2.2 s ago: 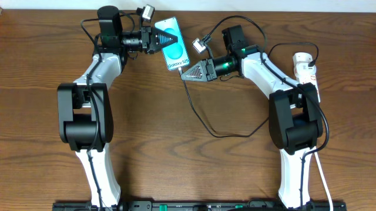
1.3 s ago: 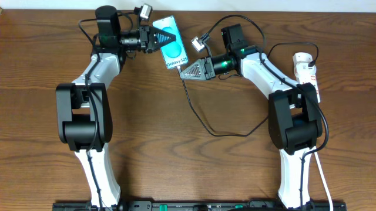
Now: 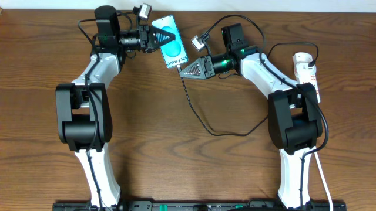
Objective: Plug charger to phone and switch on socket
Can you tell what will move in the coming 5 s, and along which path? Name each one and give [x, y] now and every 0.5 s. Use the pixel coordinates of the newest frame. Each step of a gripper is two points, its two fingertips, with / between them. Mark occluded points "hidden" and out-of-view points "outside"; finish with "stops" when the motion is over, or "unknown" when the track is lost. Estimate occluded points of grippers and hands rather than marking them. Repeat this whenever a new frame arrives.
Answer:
Galaxy phone with turquoise screen: [170, 42] [170, 41] [169, 41] [171, 42] [172, 44] [172, 44] [171, 45] [167, 53] [164, 67] [160, 77] [157, 83]
robot's left gripper: [174, 37]/[174, 37] [174, 37]/[174, 37] [174, 37]/[174, 36] [174, 37]/[174, 37] [177, 39]/[177, 39] [177, 39]/[177, 39] [174, 40]/[174, 39] [169, 49]/[169, 48] [165, 63]/[166, 63] [160, 75]/[160, 74] [156, 79]/[157, 79]
robot's right gripper: [180, 74]/[180, 74] [180, 72]/[180, 72] [180, 71]/[180, 71] [179, 70]/[180, 70] [179, 69]/[180, 70] [179, 67]/[182, 67] [197, 52]/[200, 53] [201, 33]/[199, 29] stops

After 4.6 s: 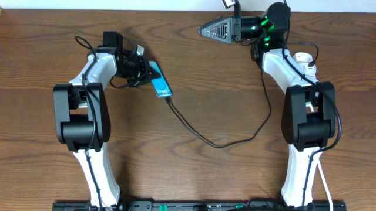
Galaxy phone with turquoise screen: [159, 79] [157, 84] [155, 85] [153, 86] [156, 86] stops
robot's left gripper: [159, 76]/[159, 76] [156, 80]/[157, 79] [154, 83]/[155, 82] [152, 84]/[156, 82] [150, 87]/[158, 81] [149, 90]/[159, 82] [146, 93]/[160, 82] [130, 85]/[149, 72] [111, 64]/[136, 52] stops
robot's right gripper: [203, 32]/[199, 30] [202, 32]/[199, 31] [201, 32]/[198, 31] [201, 32]/[198, 31] [201, 32]/[198, 31] [201, 32]/[198, 31] [202, 34]/[198, 32] [202, 36]/[198, 34] [201, 32]/[198, 34] [202, 44]/[214, 56] [241, 40]/[270, 46]

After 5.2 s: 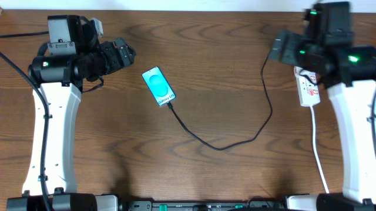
robot's right gripper: [275, 45]/[308, 55] [342, 52]/[372, 73] [329, 69]/[347, 84] [320, 73]/[337, 81] [320, 68]/[337, 77] [311, 52]/[327, 61] [309, 57]/[324, 68] [307, 61]/[321, 72] [303, 61]/[317, 72] [300, 61]/[315, 72] [300, 62]/[315, 74]

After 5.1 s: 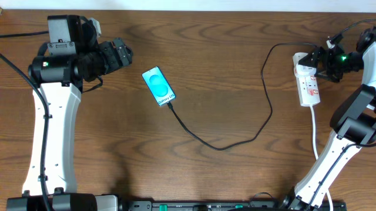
robot's right gripper: [300, 63]/[315, 74] [299, 65]/[314, 76] [298, 65]/[314, 76] [298, 66]/[314, 77] [298, 66]/[314, 77] [298, 65]/[313, 77] [297, 65]/[311, 77] [297, 65]/[311, 77] [296, 65]/[310, 78] [297, 63]/[311, 77] [311, 53]/[326, 68]

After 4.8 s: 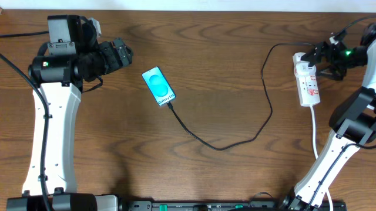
robot's left gripper: [105, 63]/[131, 52] [105, 63]/[131, 51] [105, 59]/[130, 48] [105, 59]/[130, 48] [105, 59]/[130, 48] [105, 59]/[130, 48] [105, 60]/[130, 49] [99, 81]/[130, 73] [87, 100]/[118, 94] [80, 114]/[109, 108] [89, 125]/[115, 117]
robot's right gripper: [303, 58]/[318, 72] [318, 46]/[334, 59] [290, 25]/[317, 27] [249, 41]/[281, 29] [252, 41]/[286, 28] stops

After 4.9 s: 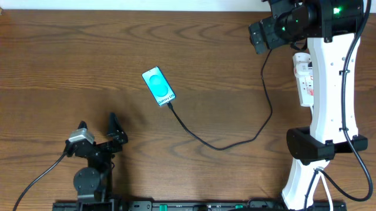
robot's left gripper: [86, 122]/[113, 114] [91, 128]/[117, 120] stops
robot's right gripper: [252, 40]/[286, 28] [252, 40]/[286, 28] [252, 40]/[286, 28] [252, 40]/[286, 28] [241, 22]/[276, 8] [232, 29]/[265, 14] [246, 56]/[281, 43] [269, 89]/[307, 81] [267, 112]/[304, 105] [264, 120]/[298, 113] [262, 123]/[295, 116]

